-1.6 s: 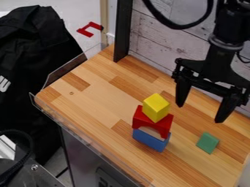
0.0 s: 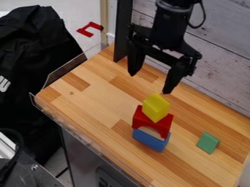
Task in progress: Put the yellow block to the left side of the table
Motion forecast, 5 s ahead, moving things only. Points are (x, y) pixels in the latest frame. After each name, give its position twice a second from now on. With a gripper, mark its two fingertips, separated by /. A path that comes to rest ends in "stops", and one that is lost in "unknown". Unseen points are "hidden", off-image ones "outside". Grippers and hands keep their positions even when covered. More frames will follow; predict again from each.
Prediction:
yellow cube block: (156, 108) (156, 108) (156, 108) (156, 108) (155, 107) (155, 105) (151, 85) (130, 49) (123, 61) (120, 81) (121, 80)
black robot gripper: (132, 76)/(166, 93) (134, 84)/(167, 101) (132, 92)/(164, 110) (130, 100)/(161, 118) (132, 106)/(160, 122) (137, 109)/(159, 120) (134, 91)/(156, 99) (116, 58)/(138, 62) (111, 70)/(130, 73) (109, 88)/(127, 91) (111, 75)/(135, 78)

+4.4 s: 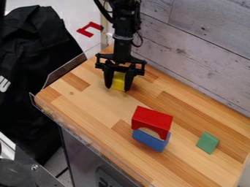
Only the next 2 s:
black robot gripper: (108, 88)/(127, 91) (111, 78)/(133, 81) (113, 62)/(142, 66) (125, 52)/(157, 60) (130, 69)/(164, 80)

